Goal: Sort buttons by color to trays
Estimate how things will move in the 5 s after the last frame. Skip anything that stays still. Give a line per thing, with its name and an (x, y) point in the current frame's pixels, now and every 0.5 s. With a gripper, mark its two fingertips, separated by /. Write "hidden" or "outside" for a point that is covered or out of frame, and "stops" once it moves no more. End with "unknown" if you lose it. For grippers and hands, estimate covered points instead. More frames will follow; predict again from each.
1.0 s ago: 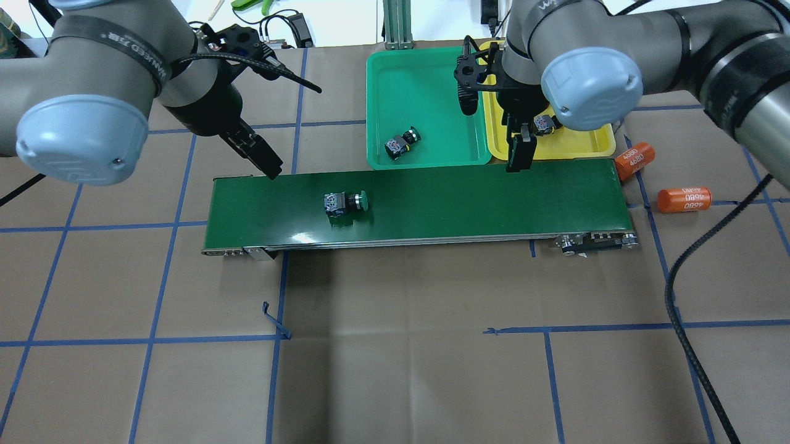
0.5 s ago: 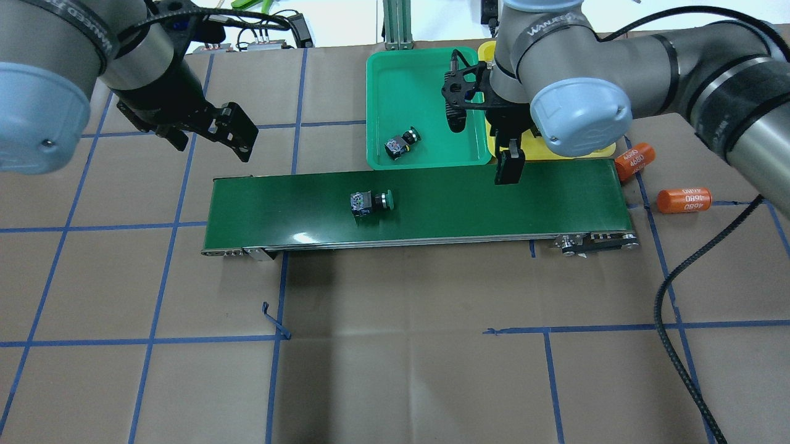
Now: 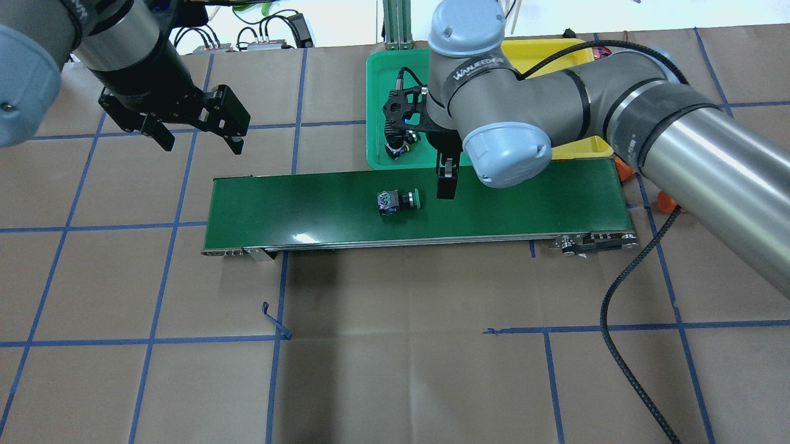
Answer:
green-capped push button: (399, 200) (425, 200) (451, 199) (474, 192) (481, 150) (481, 111) (455, 120) (448, 122) stops
robot's left gripper: (174, 145)/(237, 148) (175, 144)/(238, 147) (175, 144)/(238, 146) (176, 144)/(238, 146) (176, 143)/(238, 145) (174, 143)/(237, 145) (170, 142)/(234, 144) (159, 141)/(223, 141) stops
robot's right gripper: (444, 193)/(447, 149) (417, 215)/(417, 174) (447, 218)/(441, 178) (468, 207)/(463, 172) (483, 178)/(481, 160) (473, 116)/(470, 96) (449, 110)/(445, 86) (463, 102)/(459, 60) (478, 101)/(504, 60) (513, 111)/(571, 94) (537, 117)/(606, 111)

